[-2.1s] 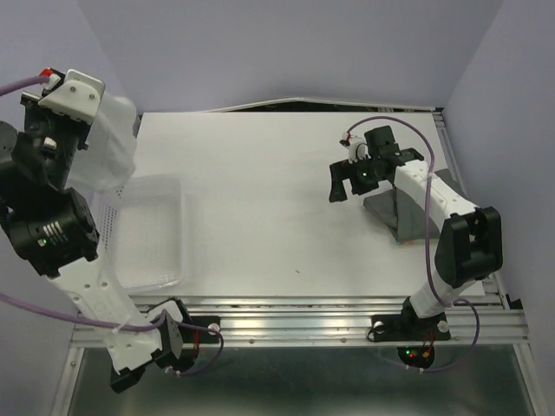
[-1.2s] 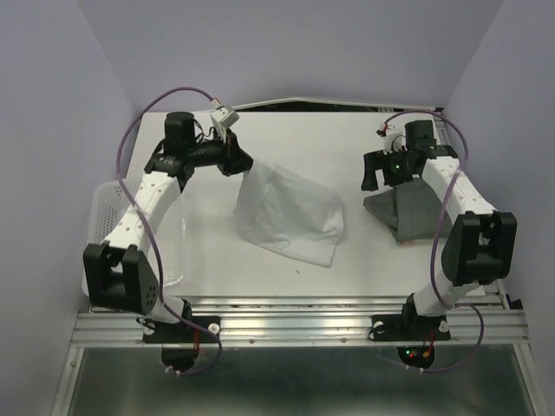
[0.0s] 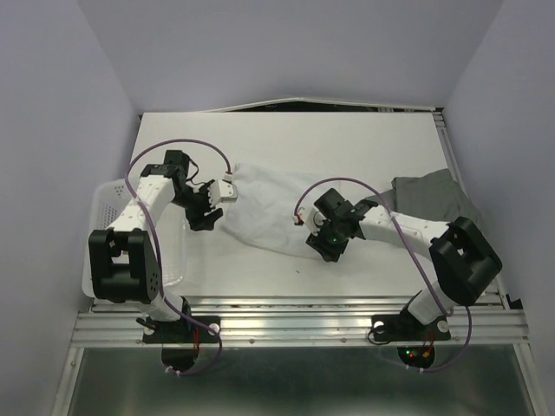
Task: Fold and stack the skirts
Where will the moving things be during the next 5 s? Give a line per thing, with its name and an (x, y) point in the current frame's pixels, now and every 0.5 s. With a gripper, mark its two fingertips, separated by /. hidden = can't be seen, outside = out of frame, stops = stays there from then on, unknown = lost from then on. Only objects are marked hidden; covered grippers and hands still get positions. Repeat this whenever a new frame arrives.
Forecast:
white skirt: (280, 211) (280, 211) (282, 209) (283, 207) (285, 162) (288, 184) (293, 234) (292, 230) (289, 207) (285, 195) (284, 191)
robot's left gripper: (211, 212)/(214, 229) (220, 219)/(218, 234) (232, 224)/(229, 235) (230, 230)/(230, 230) (217, 112)/(217, 112) (216, 160)/(216, 160) (235, 212)/(235, 212) (239, 182)/(239, 182) (235, 160)/(236, 160) (217, 146)/(232, 156) (231, 214)/(237, 228)
robot's right gripper: (325, 259)/(329, 250) (328, 251)/(328, 251) (329, 249)/(329, 249) (332, 242)/(332, 242) (361, 119)/(361, 119) (371, 150)/(371, 150) (360, 195)/(360, 195) (337, 173)/(337, 173) (335, 152)/(336, 152) (335, 152)/(345, 143) (324, 229)/(330, 220)

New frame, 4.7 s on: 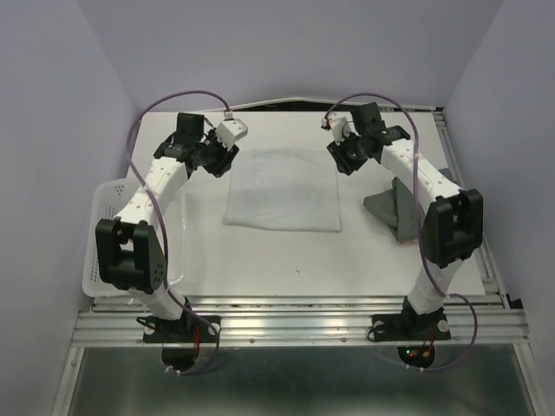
white skirt: (284, 191) (284, 191) (284, 190) (284, 193) (284, 193) (283, 195) (282, 198) (281, 200) stops
robot's left gripper: (223, 161)/(230, 169) (236, 215)/(242, 231) (241, 218)/(241, 218) (241, 217)/(243, 231) (234, 216)/(236, 228) (238, 219)/(240, 232) (237, 230)/(237, 235) (238, 227)/(237, 247) (228, 138)/(240, 157) (229, 150)/(239, 163) (225, 162)/(232, 171)
robot's right gripper: (338, 170)/(344, 165) (324, 236)/(331, 226) (325, 229)/(325, 229) (324, 231)/(330, 221) (333, 233)/(335, 229) (330, 234)/(332, 231) (336, 233)/(336, 233) (333, 242)/(341, 224) (317, 160)/(325, 150) (311, 156)/(317, 147) (316, 160)/(316, 160)

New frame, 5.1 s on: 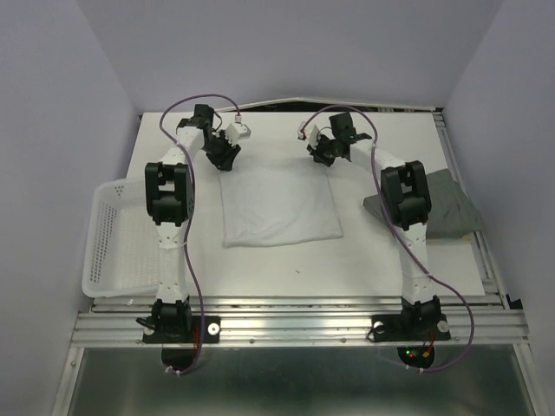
white skirt: (279, 203) (282, 205) (283, 205) (283, 205) (283, 205) (285, 205) (287, 205) (287, 205) (285, 208) (283, 214) (283, 222)
robot's left gripper: (226, 164)/(232, 171) (228, 165)/(233, 173) (228, 166)/(233, 174) (225, 169)/(229, 175) (226, 172)/(226, 173) (226, 166)/(227, 166) (233, 162)/(237, 168) (239, 172)/(239, 172) (233, 172)/(233, 172) (232, 192)/(232, 192) (232, 225)/(232, 225)
robot's right gripper: (316, 160)/(316, 160) (317, 160)/(317, 160) (317, 160)/(317, 160) (317, 160)/(317, 160) (318, 161)/(318, 161) (325, 160)/(325, 160) (326, 162)/(326, 162) (326, 163)/(326, 163) (328, 163)/(328, 163) (334, 175)/(334, 175) (336, 211)/(336, 211)

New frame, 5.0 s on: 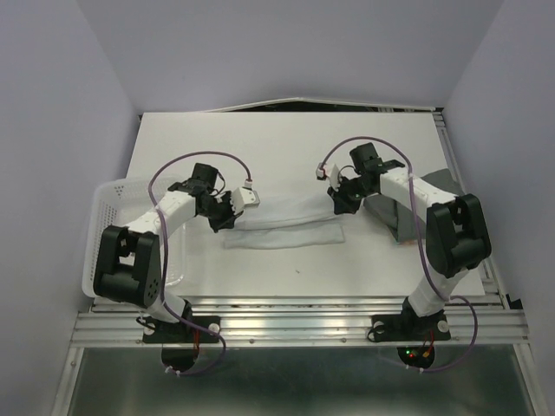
robot's left gripper: (233, 226)/(233, 226) (234, 224)/(234, 225) (233, 227)/(234, 230) (233, 230)/(233, 230) (231, 226)/(231, 226) (232, 237)/(232, 237) (233, 232)/(233, 232) (233, 244)/(233, 244) (236, 241)/(238, 251) (244, 234)/(245, 236) (246, 204)/(247, 206)
robot's right gripper: (335, 212)/(335, 212) (333, 222)/(335, 216) (330, 227)/(332, 220) (333, 227)/(333, 227) (335, 217)/(335, 217) (337, 224)/(337, 224) (336, 214)/(336, 214) (338, 226)/(338, 226) (332, 228)/(337, 211) (314, 217)/(318, 207) (322, 245)/(328, 235)

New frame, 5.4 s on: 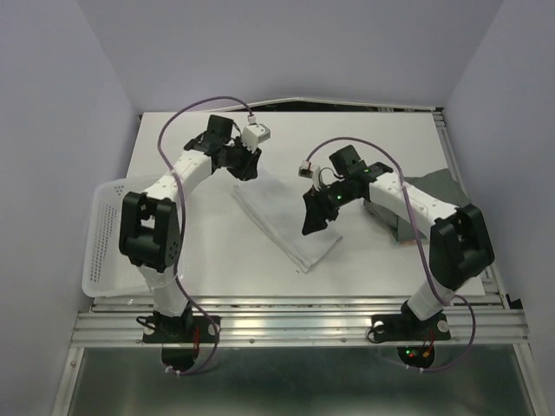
white skirt: (286, 220) (286, 219) (285, 217) (283, 217) (283, 217) (283, 217) (280, 221) (279, 228) (279, 236) (276, 238) (270, 228)
robot's left gripper: (254, 174)/(258, 178) (256, 215)/(256, 215) (254, 195)/(254, 195) (277, 210)/(282, 221) (285, 267)/(286, 278) (294, 257)/(295, 261) (293, 259)/(293, 259) (280, 284)/(280, 284) (286, 267)/(286, 267) (278, 229)/(278, 229) (268, 206)/(268, 206)
robot's right gripper: (302, 232)/(308, 224) (293, 212)/(298, 209) (306, 232)/(311, 232) (295, 205)/(299, 204) (290, 201)/(295, 201) (291, 205)/(296, 204) (292, 207)/(297, 205) (281, 171)/(291, 165) (278, 198)/(283, 195) (281, 209)/(283, 206) (282, 209)/(284, 207)

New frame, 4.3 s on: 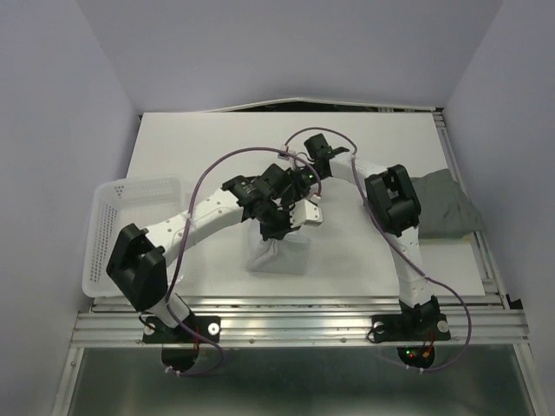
white skirt: (278, 241) (272, 231) (264, 225) (259, 223) (258, 222) (258, 222) (259, 222) (270, 219) (280, 217) stops
robot's left gripper: (282, 238)/(282, 238) (270, 211)/(270, 211) (266, 201)/(266, 201) (264, 189)/(264, 195) (245, 151)/(249, 160) (254, 205)/(256, 208) (255, 194)/(258, 195) (249, 184)/(254, 188) (267, 228)/(269, 229) (263, 216)/(269, 221) (284, 230)/(285, 243)
robot's right gripper: (280, 207)/(283, 205) (282, 209)/(284, 207) (282, 209)/(284, 207) (284, 208)/(288, 203) (306, 178)/(311, 175) (270, 202)/(274, 201) (272, 220)/(278, 219) (286, 203)/(294, 200) (291, 237)/(297, 237) (290, 224)/(300, 222) (315, 211)/(334, 216)

